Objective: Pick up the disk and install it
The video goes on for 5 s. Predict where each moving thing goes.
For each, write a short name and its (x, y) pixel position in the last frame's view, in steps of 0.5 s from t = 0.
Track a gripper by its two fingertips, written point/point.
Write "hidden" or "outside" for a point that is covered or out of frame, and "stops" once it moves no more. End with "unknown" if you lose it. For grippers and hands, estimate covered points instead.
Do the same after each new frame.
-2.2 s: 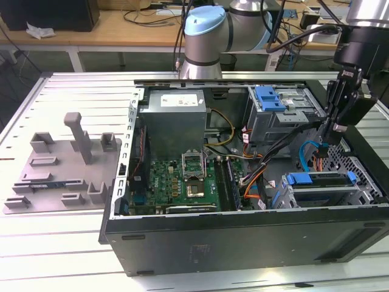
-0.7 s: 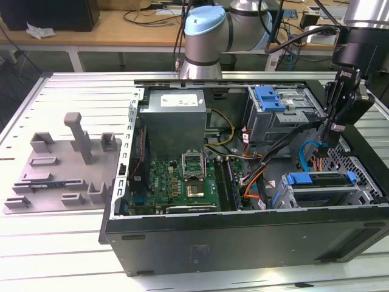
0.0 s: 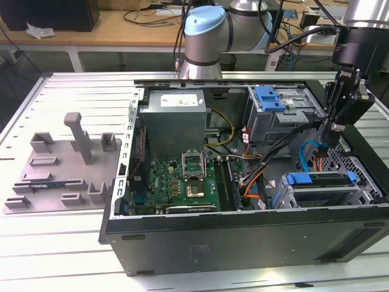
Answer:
gripper: (330, 141)/(331, 142) (329, 141)/(331, 142) (328, 141)/(329, 142) (327, 140)/(329, 142) (332, 141)/(333, 143) (333, 145)/(334, 147) (333, 146)/(334, 148) (334, 147)/(336, 149) stops

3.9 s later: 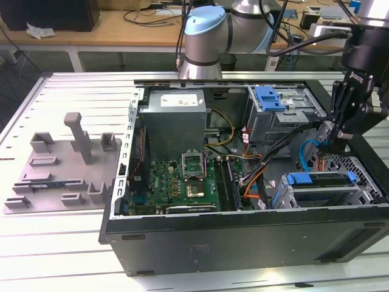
gripper: (335, 146)/(337, 149) (336, 148)/(337, 150) (336, 148)/(337, 150) (336, 148)/(337, 151) (336, 151)/(338, 153) (336, 152)/(338, 155) stops

